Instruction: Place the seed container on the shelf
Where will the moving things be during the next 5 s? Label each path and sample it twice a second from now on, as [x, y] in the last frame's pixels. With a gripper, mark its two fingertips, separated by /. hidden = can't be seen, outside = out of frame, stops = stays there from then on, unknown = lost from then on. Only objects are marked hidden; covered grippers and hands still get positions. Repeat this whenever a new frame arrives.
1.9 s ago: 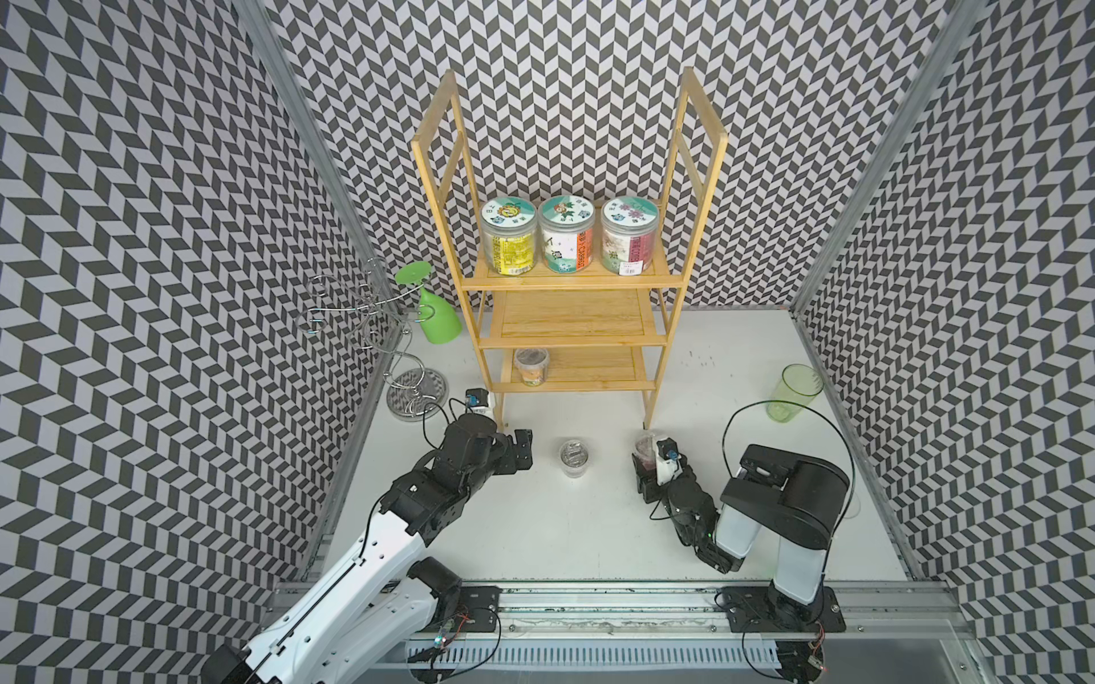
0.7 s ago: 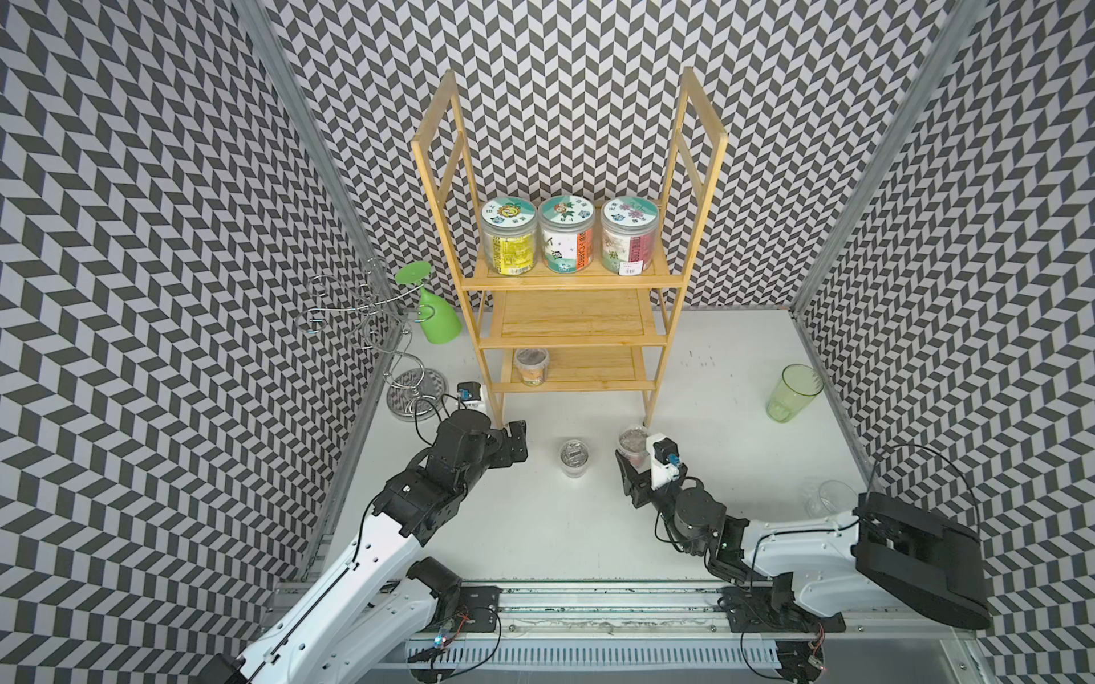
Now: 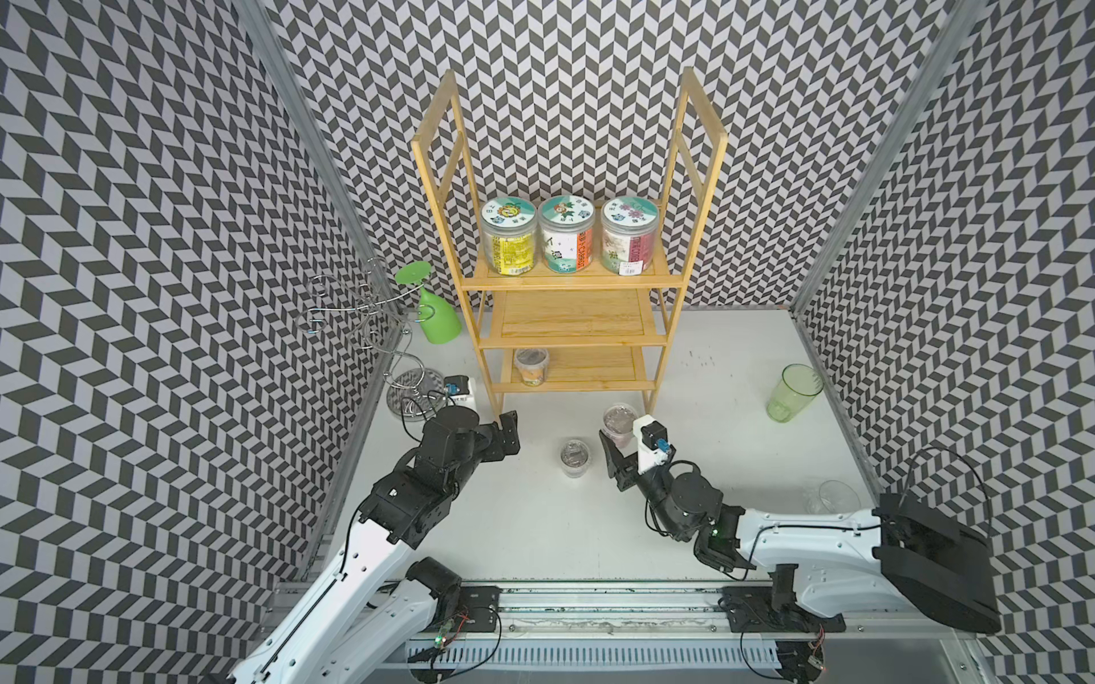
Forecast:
small clear container of red seeds: [621, 427] [617, 408] [613, 383] [611, 371] stops
robot's right gripper: [600, 433]/[629, 419] [594, 411]/[624, 398] [592, 388]/[623, 377] [592, 375]/[623, 365] [592, 368]/[622, 359] [594, 356]/[625, 350] [595, 352]/[625, 347] [595, 346]/[626, 343] [596, 345]/[626, 342] [598, 353]/[626, 349] [600, 369]/[626, 363]

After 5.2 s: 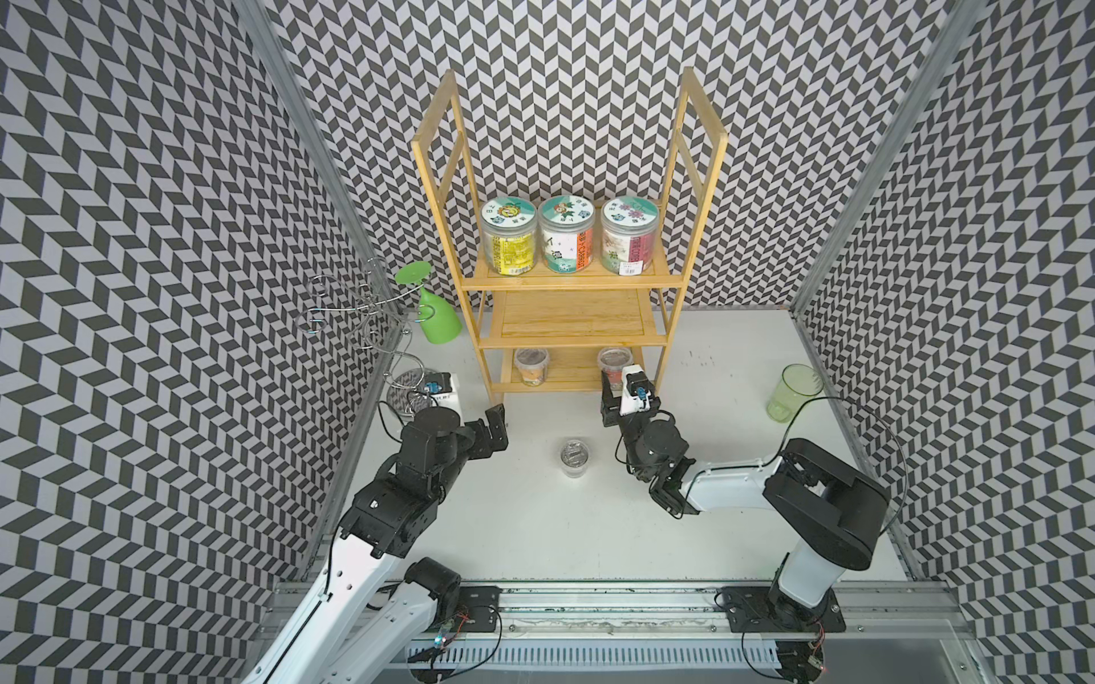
robot's left gripper: [453, 414]/[502, 407] [453, 414]/[502, 407] [453, 413]/[502, 406] [453, 413]/[502, 406] [453, 413]/[501, 406] [452, 413]/[501, 406] [451, 412]/[500, 406] [453, 411]/[501, 406] [509, 442]/[554, 444] [545, 465]/[592, 471] [548, 487]/[593, 492]
robot's right gripper: [601, 373]/[627, 367] [603, 382]/[630, 376] [604, 386]/[631, 380] [604, 379]/[627, 375] [604, 370]/[626, 367] [604, 367]/[627, 365] [601, 377]/[629, 372] [614, 406]/[644, 399] [663, 423]/[695, 420] [688, 426]/[720, 425] [688, 431]/[720, 428]

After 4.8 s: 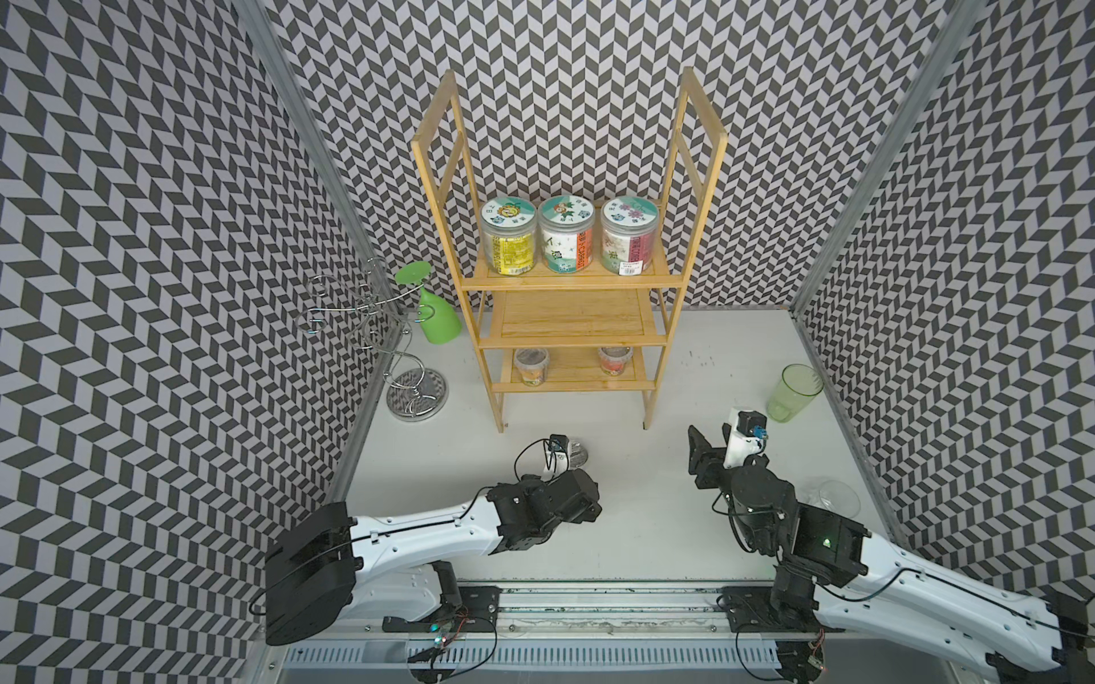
robot's left gripper: [547, 482]/[592, 488] [551, 489]/[595, 493] [556, 484]/[598, 486] [555, 479]/[592, 479] [551, 478]/[595, 480] [552, 477]/[592, 483] [561, 461]/[597, 465] [563, 460]/[596, 465] stops
robot's right gripper: [690, 428]/[722, 427] [686, 433]/[719, 429] [687, 432]/[720, 428] [689, 430]/[722, 427] [694, 432]/[727, 430] [704, 434]/[736, 434] stops

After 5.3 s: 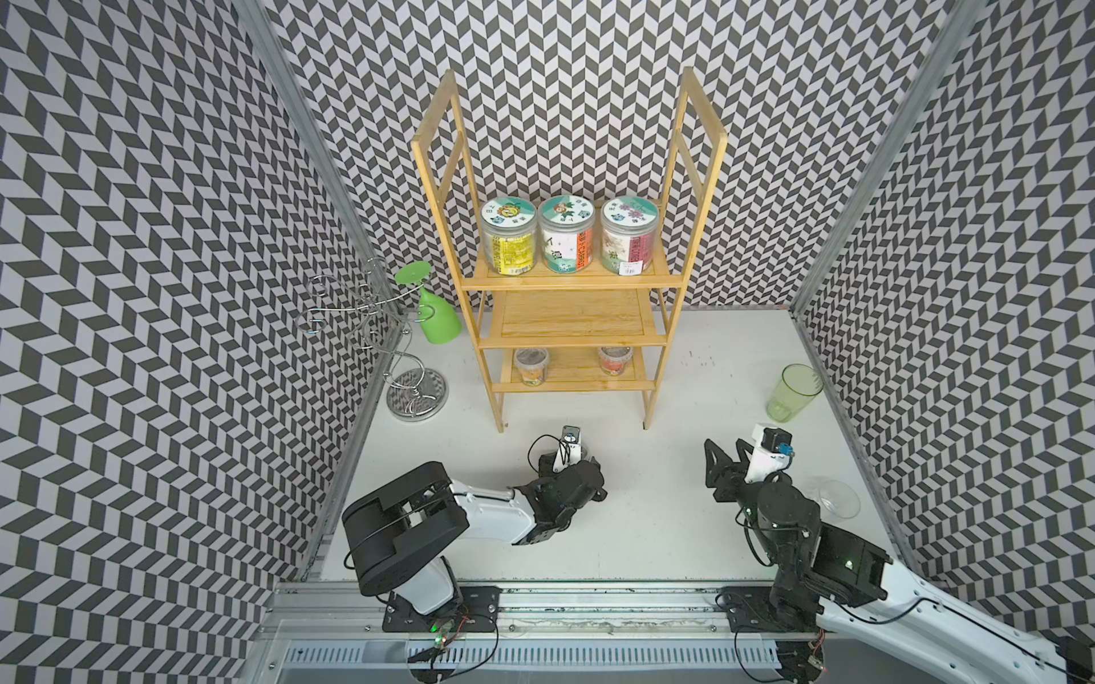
robot's left gripper: [559, 454]/[593, 460] [559, 456]/[591, 462] [557, 451]/[587, 456] [555, 425]/[588, 430] [561, 406]/[592, 410] [551, 381]/[583, 383] [556, 376]/[589, 377] [557, 380]/[590, 382] [558, 389]/[591, 391] [563, 392]/[595, 395] [567, 394]/[600, 398]
robot's right gripper: [706, 442]/[736, 442] [706, 442]/[736, 442] [706, 442]/[736, 442] [704, 441]/[734, 441] [704, 438]/[735, 437] [706, 433]/[737, 433] [683, 438]/[712, 430] [617, 481]/[649, 446] [586, 461]/[629, 424] [570, 442]/[615, 408] [561, 433]/[602, 403]

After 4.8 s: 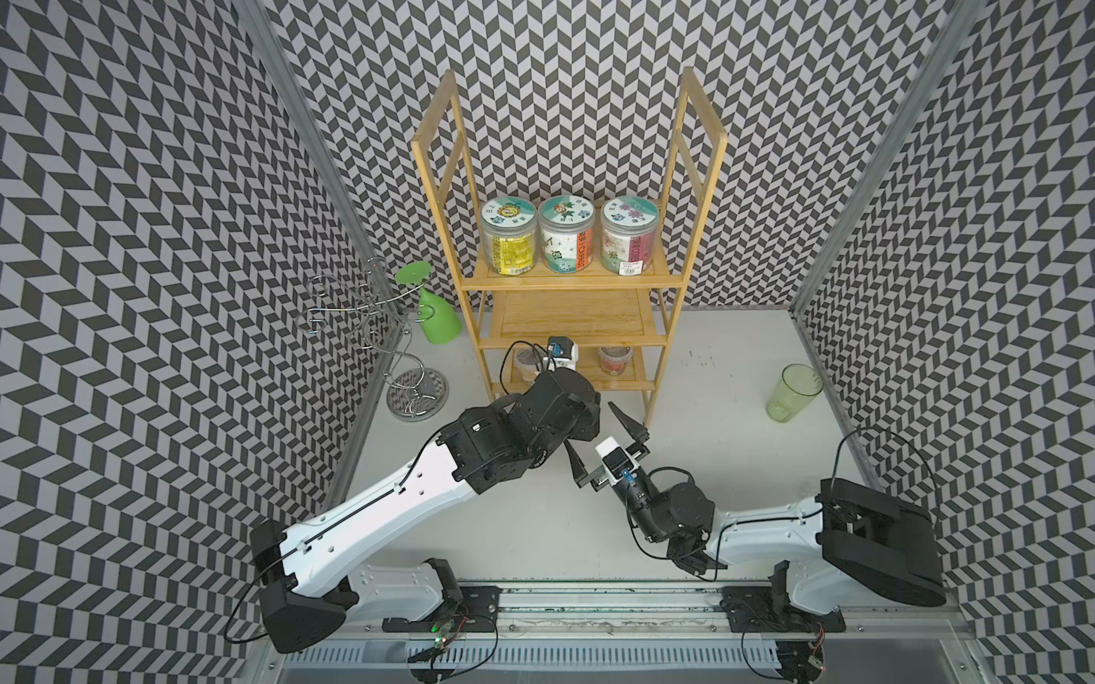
robot's left gripper: [566, 394]/[599, 397] [567, 395]/[600, 399] [564, 394]/[597, 397] [561, 393]/[596, 396] [557, 392]/[591, 394] [553, 392]/[603, 396] [551, 391]/[604, 397] [552, 392]/[605, 398] [547, 400]/[600, 403] [541, 406]/[594, 407] [538, 402]/[582, 400]
robot's right gripper: [563, 438]/[607, 405] [562, 425]/[597, 401] [557, 421]/[595, 396] [551, 421]/[593, 393] [557, 413]/[588, 393] [556, 415]/[583, 396] [557, 416]/[582, 398] [558, 419]/[583, 400] [556, 423]/[580, 404] [553, 429]/[576, 409] [568, 420]/[591, 402]

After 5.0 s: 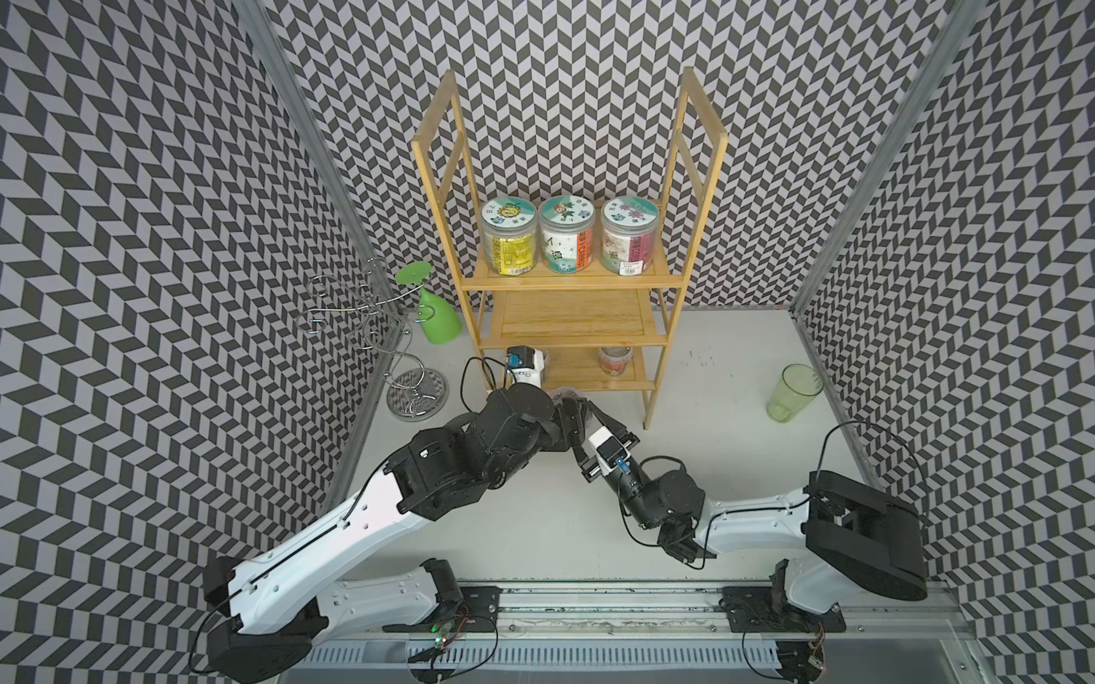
small clear container of dark purple seeds: [568, 407] [571, 398] [573, 389] [568, 377] [564, 368] [562, 364] [565, 363] stops
robot's left gripper: [541, 404]/[584, 402] [517, 395]/[570, 390] [481, 386]/[533, 376] [457, 389]/[511, 377] stops
robot's right gripper: [563, 422]/[587, 403] [581, 411]/[606, 398] [567, 402]/[591, 390] [560, 382]/[584, 372] [558, 373]/[582, 365] [555, 370]/[579, 363] [560, 365]/[584, 359] [559, 365]/[585, 359] [560, 367]/[589, 361] [564, 371]/[594, 364] [566, 375]/[598, 367]

